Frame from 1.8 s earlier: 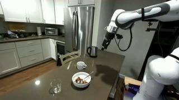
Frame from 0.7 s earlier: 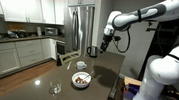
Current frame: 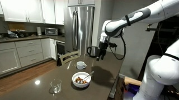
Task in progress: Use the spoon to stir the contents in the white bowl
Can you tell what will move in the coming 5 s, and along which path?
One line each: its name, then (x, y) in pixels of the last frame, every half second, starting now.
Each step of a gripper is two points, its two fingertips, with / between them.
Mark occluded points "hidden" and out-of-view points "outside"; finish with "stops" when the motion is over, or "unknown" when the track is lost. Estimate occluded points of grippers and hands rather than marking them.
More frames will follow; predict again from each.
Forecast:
gripper: (102, 60)/(98, 61) (99, 63)/(94, 63) (99, 64)/(94, 64) (98, 66)/(93, 65) (97, 69)/(93, 67) (97, 72)/(93, 69) (94, 73)/(90, 69) (91, 74)/(89, 70) (91, 74)/(89, 72) (92, 72)/(89, 68) (92, 73)/(89, 69)

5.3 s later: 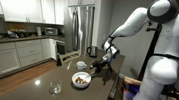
metal spoon: (85, 78) (85, 78) (85, 78) (85, 78) (85, 77) (84, 77) (84, 76) (84, 76) (87, 74) (89, 73) (90, 72)
gripper: (93, 74)/(90, 70) (94, 76)/(91, 71) (92, 76)/(91, 73) (91, 75)/(90, 74) (90, 74)/(90, 74) (90, 72)/(90, 72) (89, 72)/(89, 72) (89, 71)/(88, 71) (90, 70)/(90, 70) (93, 66)/(93, 66) (94, 65)/(94, 65)

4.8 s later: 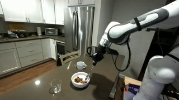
metal spoon: (90, 72) (89, 73) (87, 74) (87, 76) (85, 76) (81, 77) (76, 74) (74, 71) (76, 68) (79, 67) (82, 68)
white bowl with food: (81, 80) (81, 80) (81, 80) (81, 80) (81, 80) (80, 81) (79, 81) (77, 81) (74, 79) (74, 77) (76, 75)
gripper: (94, 65)/(94, 65) (94, 65)/(93, 65) (90, 68)/(90, 68) (89, 71)/(89, 71) (87, 71)/(87, 72) (83, 72)/(83, 73) (78, 70)/(78, 70) (77, 65)/(77, 66) (79, 63)/(79, 63) (81, 62)/(81, 62) (84, 64)/(84, 64)

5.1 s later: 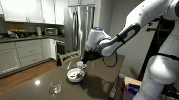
metal spoon: (83, 68) (84, 69) (86, 70) (85, 72) (85, 74) (84, 74) (83, 73) (81, 72) (80, 71) (81, 70) (82, 70)
gripper: (85, 64)/(84, 64) (87, 64)/(86, 64) (89, 69)/(89, 69) (91, 73)/(90, 73) (89, 73)/(89, 74) (87, 74)/(87, 74) (85, 74)/(85, 74) (85, 70)/(84, 70) (87, 68)/(86, 68) (88, 67)/(88, 67) (88, 67)/(87, 67)

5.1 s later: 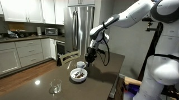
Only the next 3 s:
gripper: (88, 67)/(87, 67) (88, 66)/(88, 66) (89, 65)/(88, 65) (89, 65)/(88, 65) (89, 65)/(87, 64) (89, 64)/(86, 63) (89, 62)/(84, 61)

